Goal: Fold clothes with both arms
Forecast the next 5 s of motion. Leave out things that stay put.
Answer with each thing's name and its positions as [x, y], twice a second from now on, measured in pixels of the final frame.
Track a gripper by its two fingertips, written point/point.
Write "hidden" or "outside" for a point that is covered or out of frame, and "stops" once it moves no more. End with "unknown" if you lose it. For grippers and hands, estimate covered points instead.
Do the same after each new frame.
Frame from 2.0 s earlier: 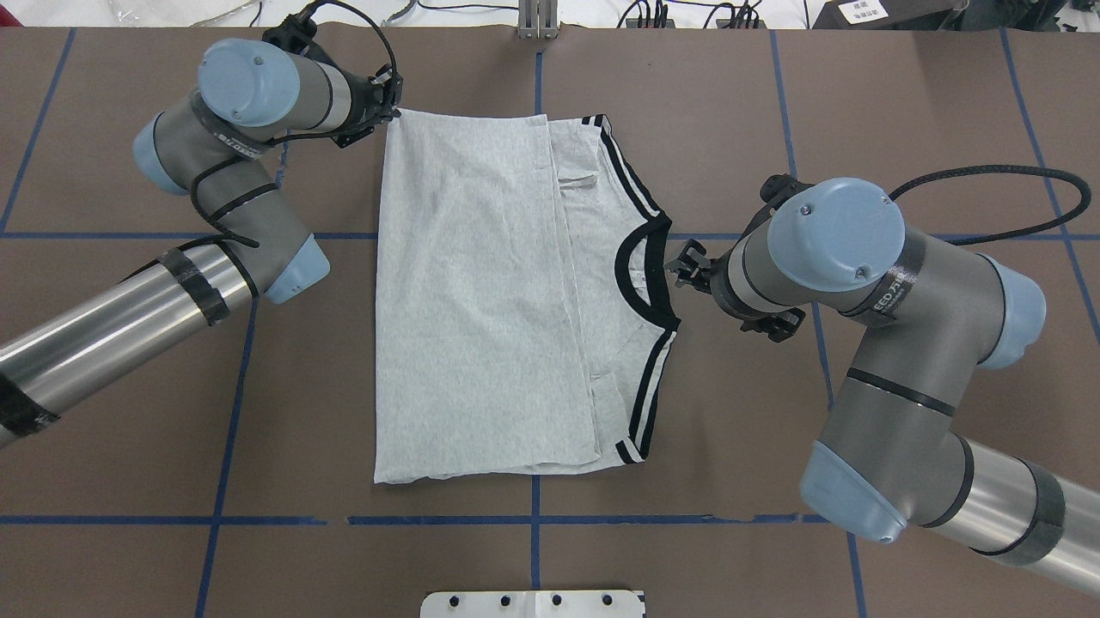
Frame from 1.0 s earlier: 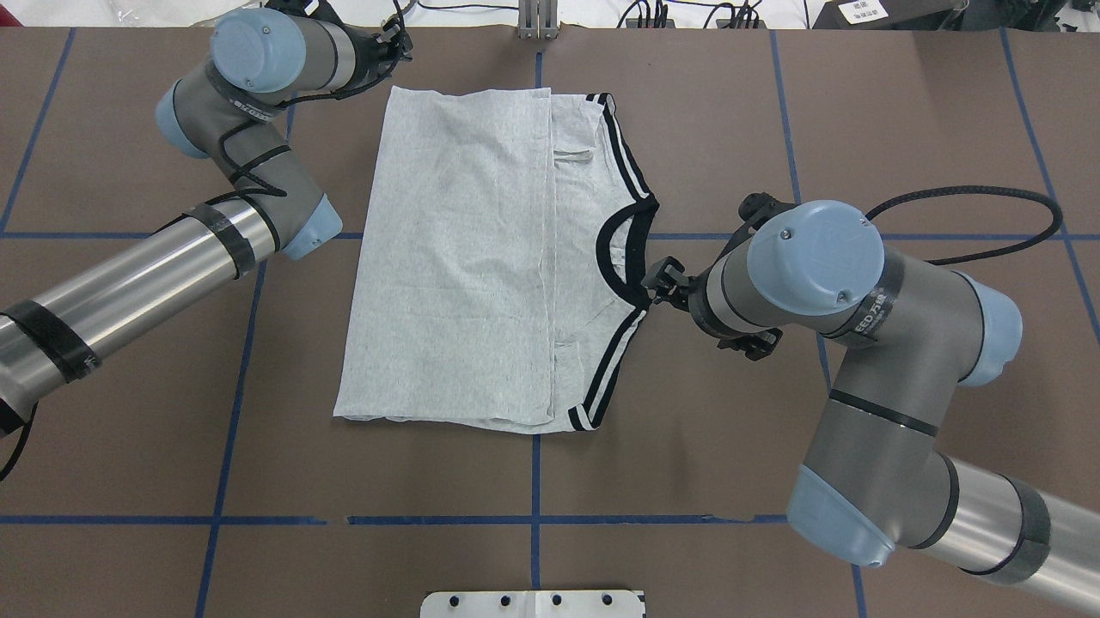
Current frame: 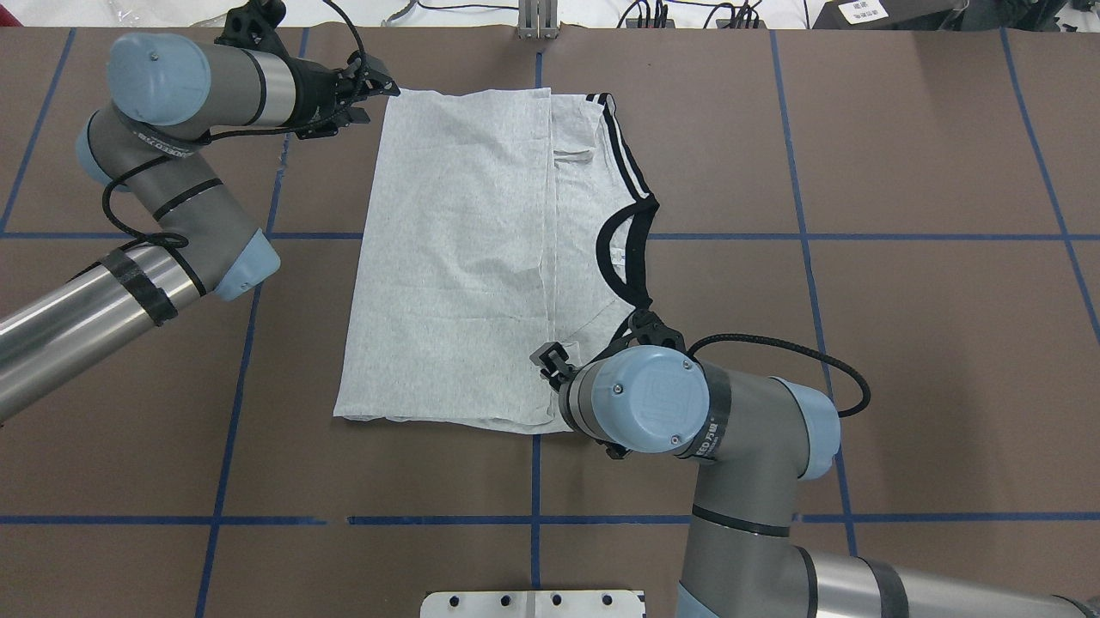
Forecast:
grey T-shirt with black trim: [488, 261] [488, 261] [488, 261] [488, 261] [488, 261] [493, 263] [499, 266] [505, 269] [509, 273] stops
robot's left gripper: [368, 115]/[396, 90] [363, 121]/[391, 96] [364, 123]/[391, 97] [363, 125]/[390, 98] [357, 130]/[385, 102] [352, 135]/[381, 107] [352, 142]/[380, 114] [370, 195]/[402, 162] [390, 308]/[428, 268] [387, 406]/[426, 358] [368, 459]/[408, 411]
robot's right gripper: [550, 375]/[594, 428] [534, 382]/[575, 434] [530, 400]/[570, 453] [533, 407]/[572, 461] [541, 399]/[577, 449] [546, 412]/[559, 430] [551, 408]/[552, 411] [576, 412]/[579, 415] [584, 420]/[586, 423] stops

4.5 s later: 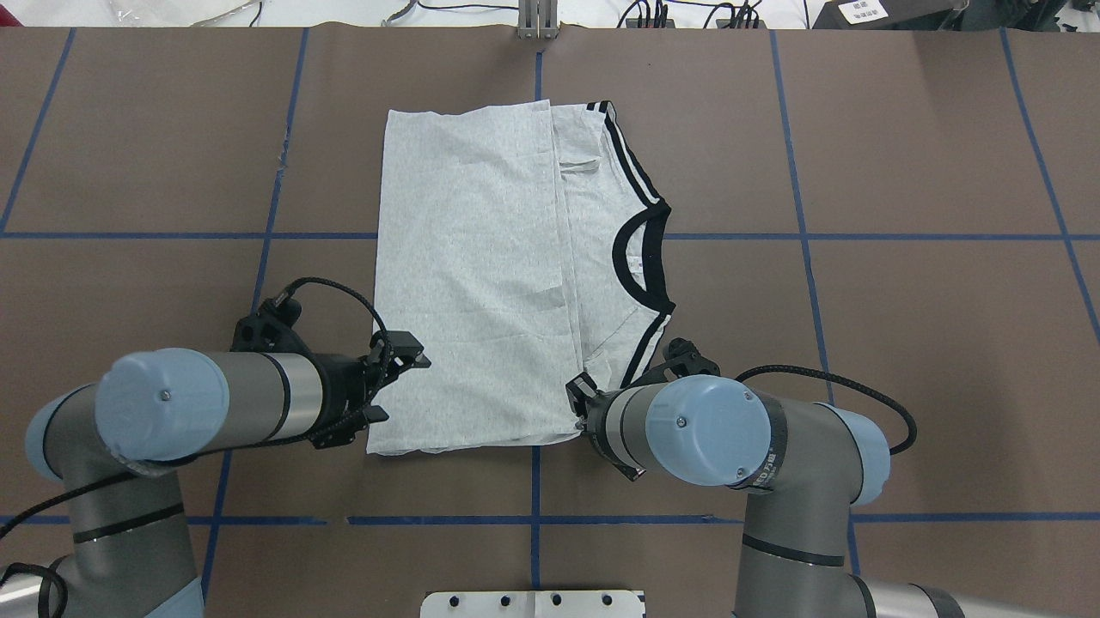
grey T-shirt with black trim: [512, 278] [512, 278] [512, 278] [512, 278] [512, 279] [518, 302] [524, 316] [520, 285] [517, 268] [514, 250] [512, 239]
robot's left gripper: [387, 404]/[426, 356] [369, 459]/[408, 411] [356, 470]/[396, 424] [363, 469]/[396, 430] [381, 450]/[386, 445] [399, 456]/[400, 455] [420, 480]/[422, 478] [381, 341]/[382, 339] [371, 242]/[372, 240] [365, 179]/[367, 178] [365, 157]/[368, 154]
robot's right gripper: [584, 425]/[586, 428] [584, 424]/[586, 427] [585, 425]/[587, 428] [584, 425]/[586, 428] [583, 424]/[585, 427] [591, 433]/[593, 437] [617, 462]/[619, 465] [596, 334]/[599, 337] [573, 238]/[575, 241] [569, 180]/[571, 183] [565, 159]/[569, 164]

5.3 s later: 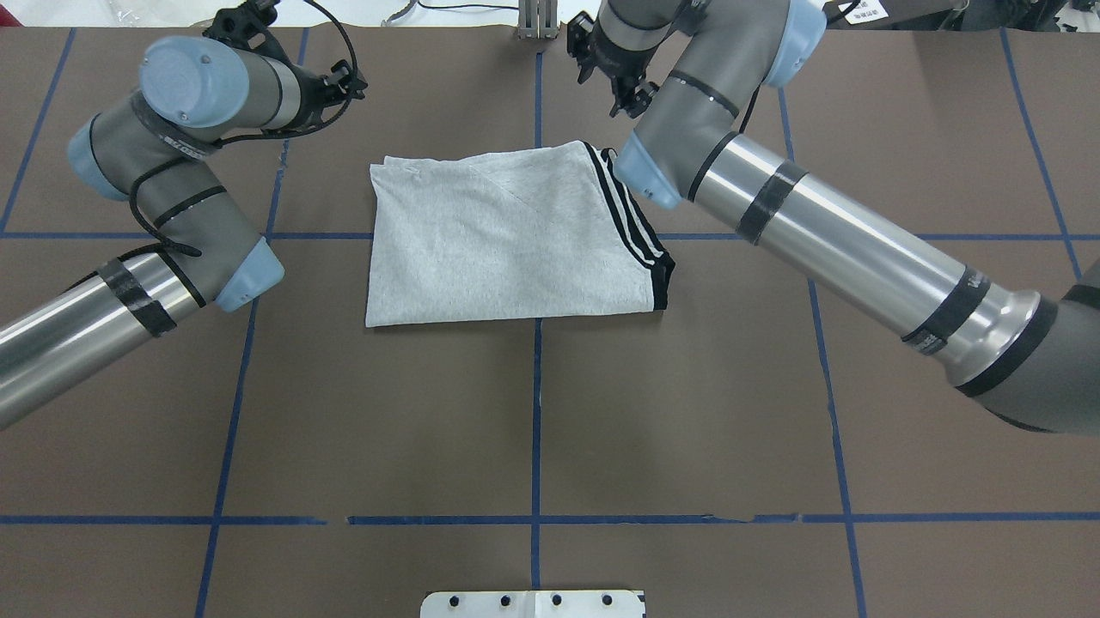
robot's left gripper: [325, 117]/[356, 97] [301, 101]/[345, 84] [226, 117]/[282, 123] [70, 113]/[122, 135] outside outside outside stops
robot's right gripper: [587, 84]/[615, 112] [651, 76]/[703, 107] [758, 109]/[816, 126] [885, 144]/[944, 152] [989, 194]/[1050, 199] [1049, 200]/outside [1087, 198]/outside stops

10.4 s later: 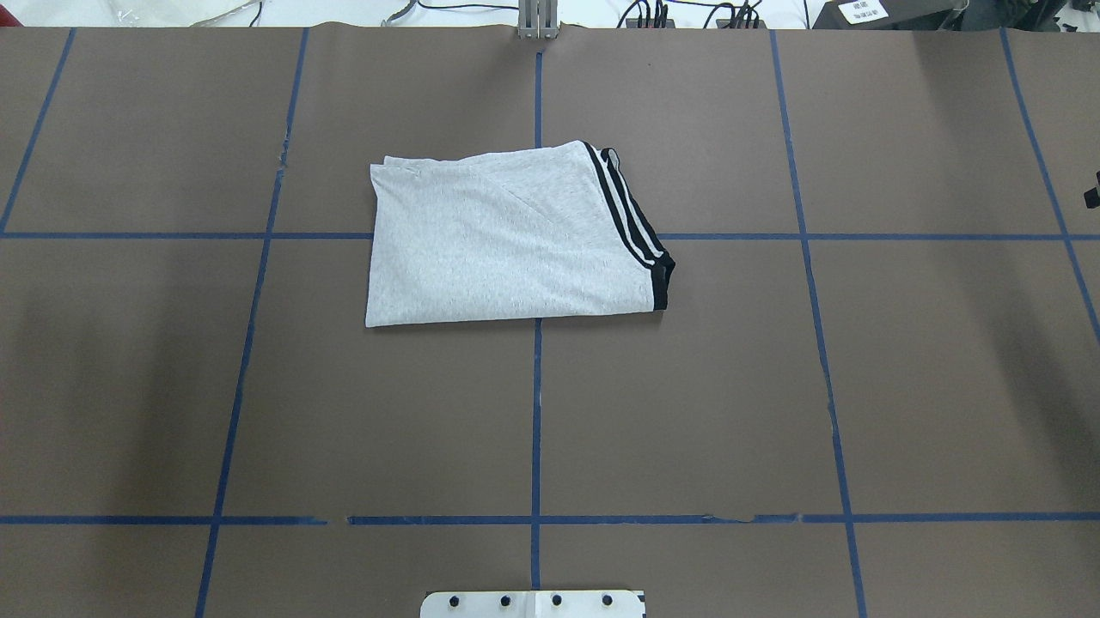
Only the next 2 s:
robot's right gripper: [1092, 202]/outside [1093, 207]/outside [1095, 213]/outside [1098, 218]/outside [1086, 233]/outside

